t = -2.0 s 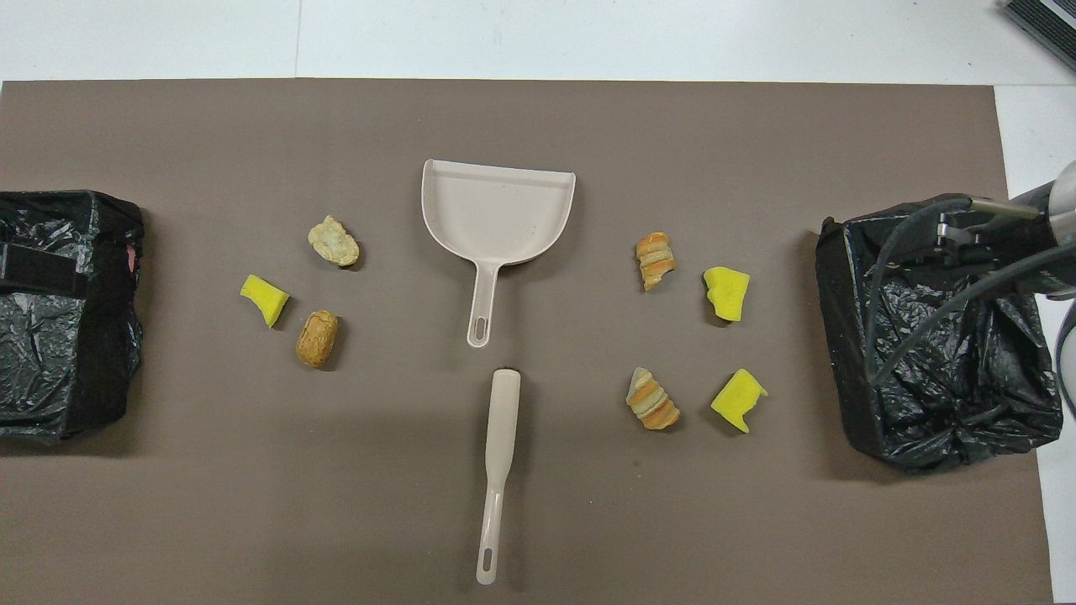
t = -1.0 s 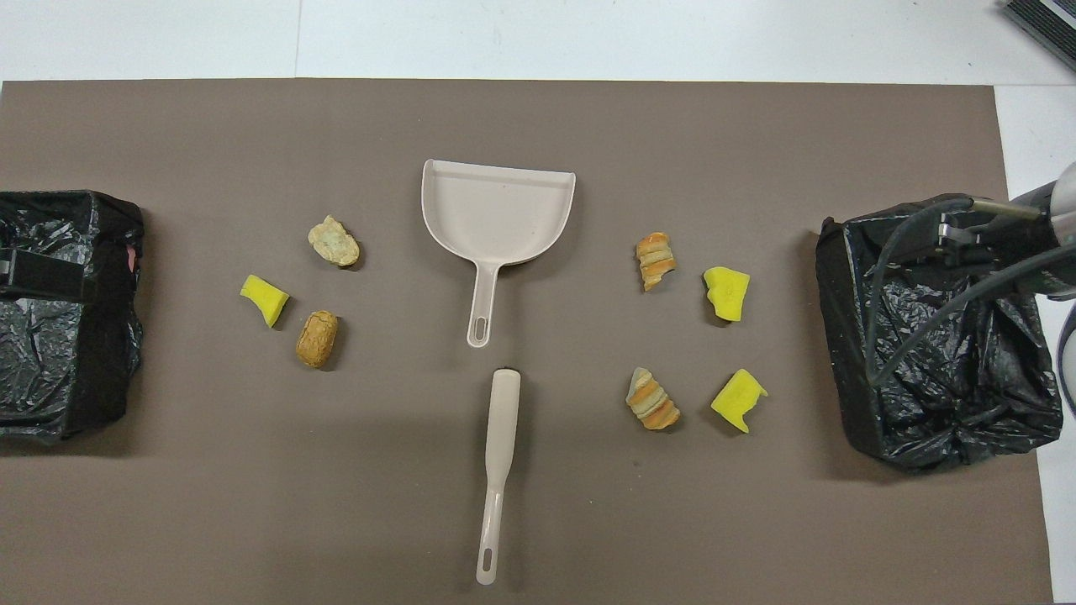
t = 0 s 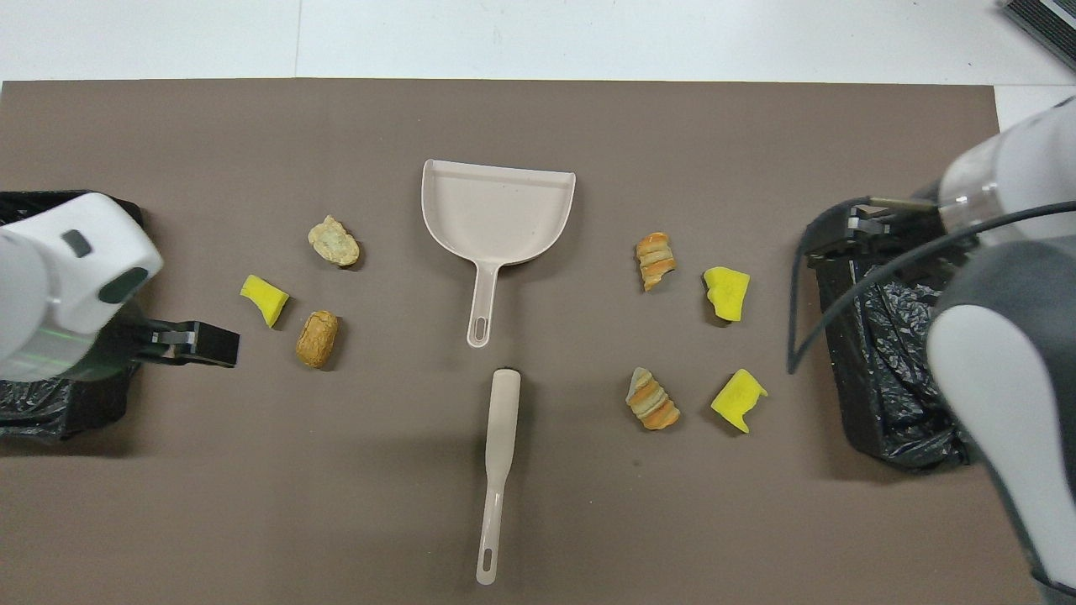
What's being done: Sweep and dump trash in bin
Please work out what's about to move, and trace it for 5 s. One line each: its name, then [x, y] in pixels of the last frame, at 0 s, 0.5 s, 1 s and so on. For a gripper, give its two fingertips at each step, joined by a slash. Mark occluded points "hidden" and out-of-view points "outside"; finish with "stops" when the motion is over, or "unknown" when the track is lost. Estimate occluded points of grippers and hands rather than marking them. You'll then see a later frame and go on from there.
beige dustpan: [496, 232] [496, 232] [496, 232] [496, 232] [496, 232] [496, 230] [497, 227] [494, 219] [480, 219] [481, 245] [490, 266]
beige hand brush: [498, 471] [498, 471] [498, 471] [498, 471] [499, 472] [489, 472] [436, 478] [328, 477] [182, 403] [120, 356] [160, 351]
robot's left gripper: [230, 356]/[140, 353] [401, 428]/[321, 421] [489, 495]/[420, 485] [515, 526]/[450, 516] [508, 523]/[473, 517] [494, 521]/[477, 517] [435, 538]/[417, 531] [313, 548]/[293, 543] [183, 470]/[161, 471] [117, 407]/[95, 411] [163, 400]/[144, 406]
robot's right gripper: [898, 270]/[810, 258] [691, 246]/[615, 236] [576, 244]/[511, 231] [529, 257]/[469, 248] [498, 293]/[447, 289] [499, 289]/[464, 286] [497, 286]/[476, 284] [507, 274]/[486, 275] [533, 261]/[516, 274] [552, 255]/[544, 274] [564, 257]/[562, 277]

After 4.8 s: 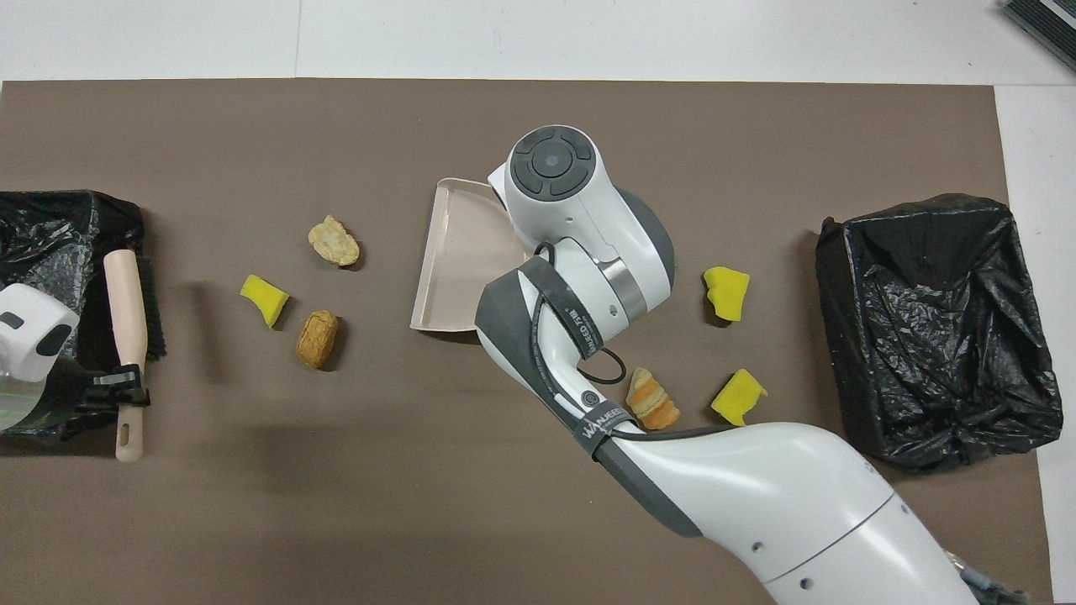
beige dustpan: [491, 262] [489, 272] [488, 279] [487, 280] [486, 281] [486, 281] [483, 283] [478, 287] [482, 286] [561, 251] [753, 261]
beige hand brush: [129, 350] [210, 352] [302, 352] [366, 339] [385, 320] [279, 278] [281, 278] [373, 317] [398, 331] [352, 346] [403, 406]
pale bread piece: [335, 242] [335, 242] [335, 242] [335, 242] [336, 242] [336, 242] [349, 247] [437, 280] [471, 287] [551, 255] [739, 263]
brown bread roll: [318, 338] [318, 338] [339, 335] [414, 324] [472, 316] [470, 316] [466, 318] [480, 315] [490, 320] [563, 295] [758, 308]
yellow sponge piece: [264, 299] [283, 296] [331, 288] [409, 278] [469, 271] [468, 270] [466, 271] [493, 272] [501, 269] [579, 238] [766, 244]
robot's left gripper: [140, 396]/[120, 402] [206, 416]/[187, 422] [312, 396]/[294, 400] [423, 381]/[406, 385] [409, 370]/[391, 375] [251, 324]/[231, 323] [273, 323]/[255, 320] [365, 361]/[349, 357] [399, 380]/[382, 376] [349, 393]/[329, 394] [448, 479]/[429, 481]
robot's right gripper: [560, 257]/[556, 277] [562, 263]/[561, 283] [561, 266]/[560, 294] [562, 270]/[561, 290] [562, 270]/[561, 290] [561, 269]/[561, 289] [561, 269]/[560, 289] [555, 274]/[555, 294] [556, 274]/[556, 294] [632, 235]/[632, 256] [829, 228]/[831, 252]

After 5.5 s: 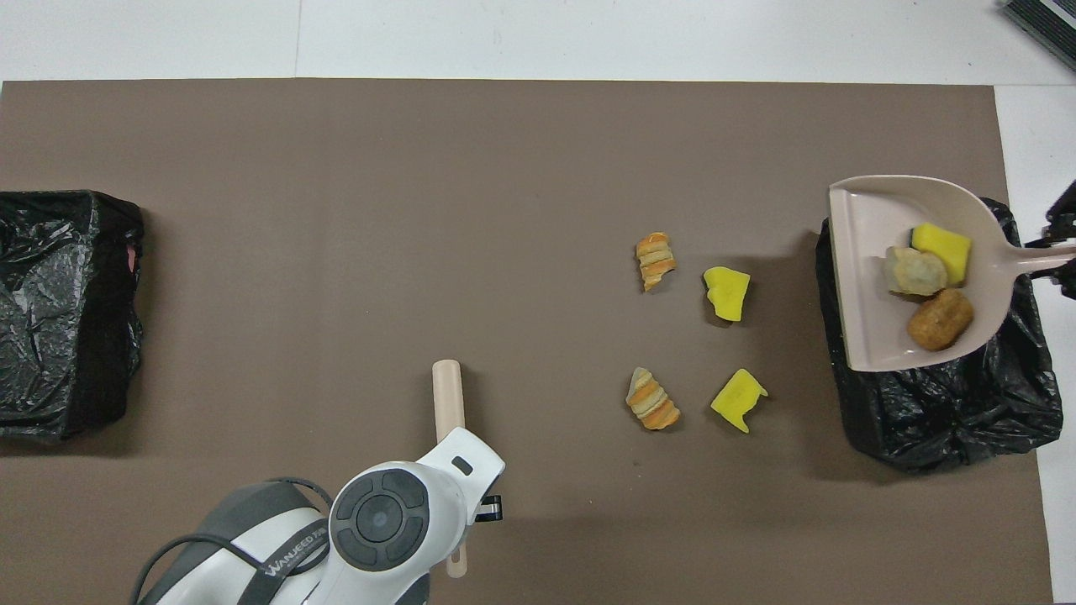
beige dustpan: [933, 271] [1000, 290] [981, 303] [991, 306] hidden hidden hidden hidden [975, 294] [973, 278] [967, 271]
pale bread piece: [915, 271] [996, 289] [927, 307] [875, 309] [873, 309] [873, 309] [873, 309] hidden hidden hidden hidden
brown bread roll: [940, 319] [1029, 331] [940, 351] [901, 353] [899, 353] [899, 353] [899, 353] hidden hidden hidden hidden
yellow sponge piece: [941, 250] [1025, 264] [976, 285] hidden hidden hidden hidden hidden hidden hidden hidden
robot's left gripper: [465, 510]/[446, 512] [460, 515]/[442, 517] [469, 515]/[423, 521] [456, 465]/[392, 482] [362, 398]/[296, 419] [247, 375]/[178, 389] [174, 329]/[96, 344] [133, 312]/[44, 324] [116, 299]/[24, 310] [108, 292]/[14, 301] [108, 294]/[14, 303]
robot's right gripper: [1040, 248]/[1044, 273] outside outside outside outside outside outside outside outside outside outside

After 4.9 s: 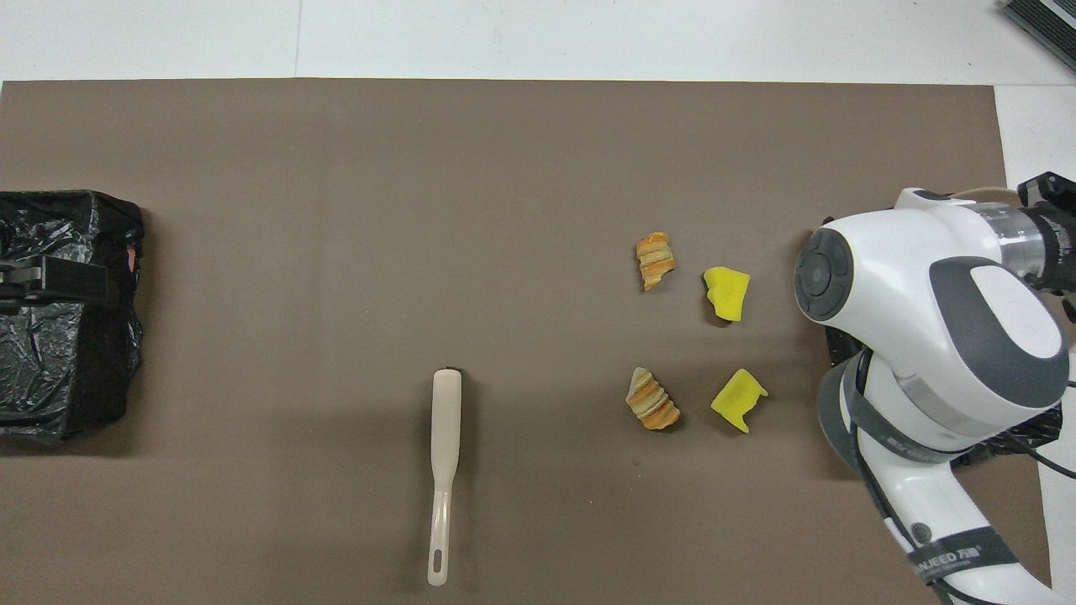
beige dustpan: [979, 281] [908, 236] [778, 188] [641, 152] [530, 195] [469, 227] [445, 243] stops
robot's right gripper: outside [1037, 217]/[1038, 248] [886, 201]/[871, 227] [711, 228]/[688, 241] [537, 277]/[515, 281] [469, 302]/[448, 303] [457, 307]/[436, 307] [463, 301]/[425, 301] [458, 373]/[401, 370] [460, 497]/[407, 499] [475, 533]/[432, 534]

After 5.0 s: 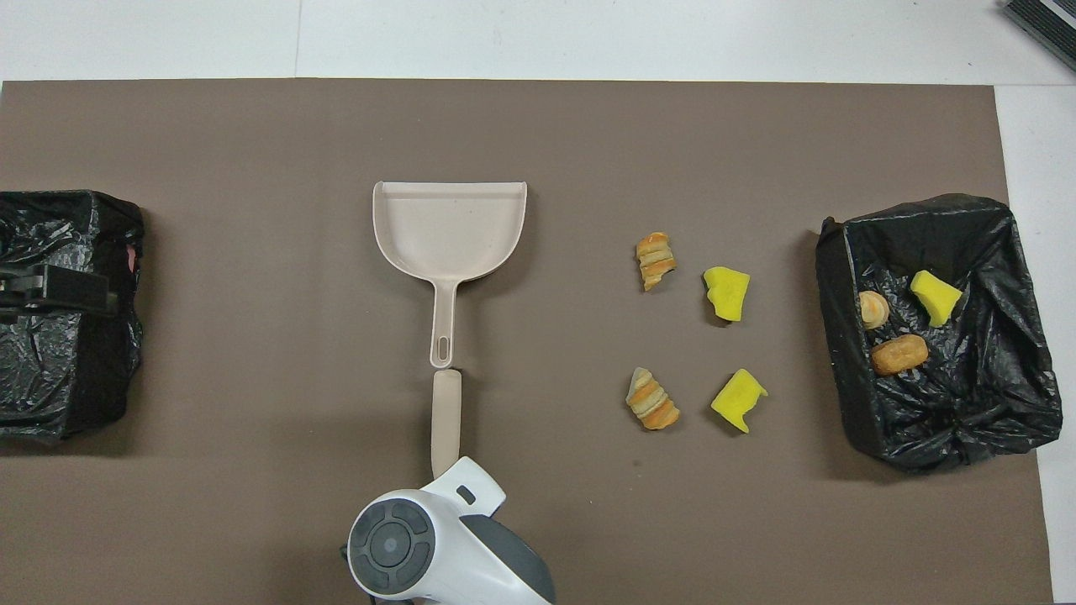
beige hand brush: [444, 471] [440, 472] [454, 476] [539, 469] [682, 464] [779, 472] [774, 490] [725, 450] [669, 383] [671, 372] [657, 433]
yellow sponge piece: [738, 398] [738, 398] [738, 398] [738, 398] [738, 398] [738, 398] [738, 398] [718, 378] [665, 314] [640, 295] [651, 307]
robot's left gripper: [107, 304]/[13, 311] [110, 304]/[15, 311] [114, 304]/[19, 311] [114, 304]/[19, 311] [122, 303]/[28, 309] [268, 274]/[185, 277] [435, 302]/[366, 304] [468, 323]/[404, 322] [466, 319]/[408, 316] [451, 320]/[430, 319] [417, 312]/[398, 303]
robot's right gripper: [476, 533]/[431, 534] [448, 528]/[429, 528] [453, 532]/[435, 531] [526, 537]/[507, 532] [682, 524]/[662, 516] [775, 532]/[755, 523] [764, 547]/[746, 538] [713, 507]/[696, 499] [643, 431]/[628, 422] [636, 416]/[619, 407] [647, 496]/[630, 486]

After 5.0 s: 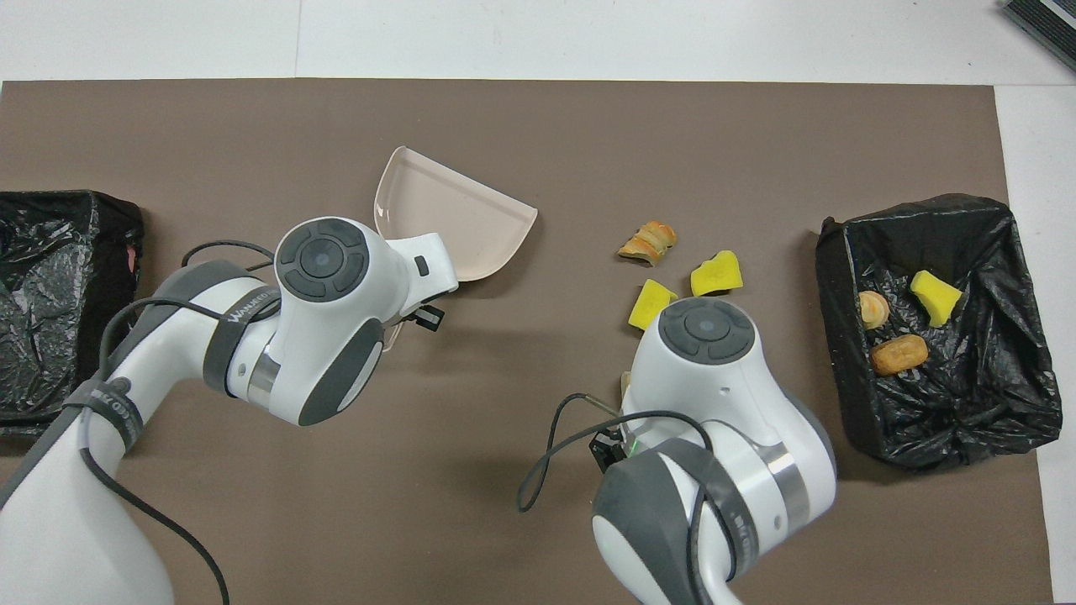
beige dustpan: [442, 232] [381, 255] [374, 323] [378, 333] [388, 328] [397, 326] [406, 330] [423, 339] [430, 343] stops
beige hand brush: [656, 437] [641, 465] [605, 396] [647, 356] [717, 320] [753, 298] [735, 291] [631, 313] [524, 352] [510, 349] [555, 306]
yellow sponge piece: [716, 274] [716, 274] [716, 274] hidden [715, 276] [715, 275] [695, 278] [609, 300] [498, 345] [456, 373] [456, 376]
yellow sponge piece: [652, 308] [652, 308] [633, 282] [637, 261] [666, 253] [679, 250] [659, 251] [573, 269] [465, 311] [428, 332] [427, 336]
small croissant piece: [649, 242] [649, 242] [649, 242] [646, 235] [644, 232] [644, 232] [633, 227] [589, 218] [543, 220] stops
striped croissant piece: [644, 397] [644, 397] [594, 352] [580, 339] [580, 339] [580, 339] [580, 339] [580, 339] hidden hidden hidden
robot's left gripper: [413, 311]/[394, 302] [305, 318]/[291, 300] [270, 366]/[263, 345] [282, 377]/[274, 357] [295, 373]/[286, 354] [314, 372]/[304, 353] [316, 374]/[306, 355] [342, 386]/[334, 366] stops
robot's right gripper: [645, 501]/[627, 490] [622, 502]/[607, 491] [573, 445]/[558, 435] [645, 421]/[627, 417] [734, 373]/[715, 374] [807, 348]/[789, 352] [774, 335]/[758, 340] [656, 354]/[640, 359] [554, 409]/[538, 415] [543, 407]/[527, 414] [604, 348]/[587, 354]

